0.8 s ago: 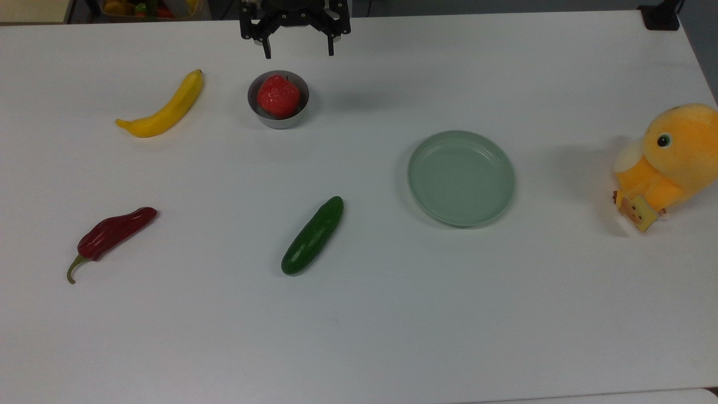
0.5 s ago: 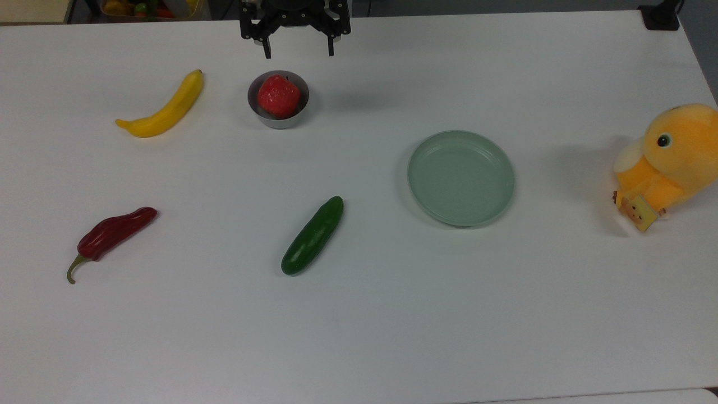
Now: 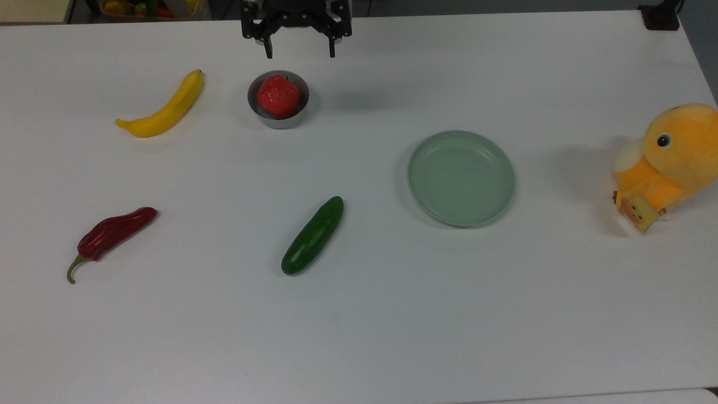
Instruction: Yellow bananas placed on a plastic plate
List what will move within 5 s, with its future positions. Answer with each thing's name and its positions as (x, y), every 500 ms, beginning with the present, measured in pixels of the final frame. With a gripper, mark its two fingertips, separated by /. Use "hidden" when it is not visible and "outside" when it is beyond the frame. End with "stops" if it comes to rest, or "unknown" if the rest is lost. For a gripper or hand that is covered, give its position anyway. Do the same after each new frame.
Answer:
yellow banana: (168, 111) (168, 111) (168, 111) (168, 111) (168, 111) (166, 111) (164, 112) (159, 120) (160, 130) (236, 156) (341, 168)
gripper: (272, 55)/(329, 54) (242, 57)/(297, 61) (173, 46)/(221, 59) (151, 65)/(193, 82) (153, 89)/(192, 107) (164, 105)/(192, 118) (170, 113)/(181, 118) (162, 116)/(173, 121) (172, 131)/(184, 136) (238, 151)/(251, 156) (352, 157)/(367, 159)

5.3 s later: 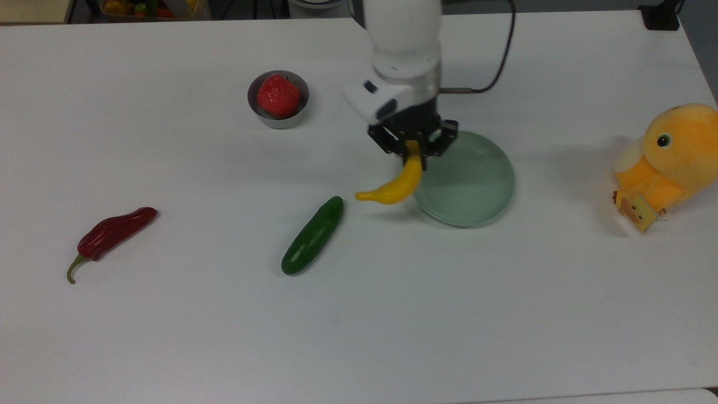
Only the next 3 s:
yellow banana: (403, 174) (458, 194) (458, 191) (462, 184) stops
gripper: (405, 165)/(420, 166) (463, 188)/(478, 188) (446, 187)/(489, 188) (433, 174)/(485, 177) (395, 127)/(448, 132) (322, 91)/(376, 96) (284, 83)/(339, 89)

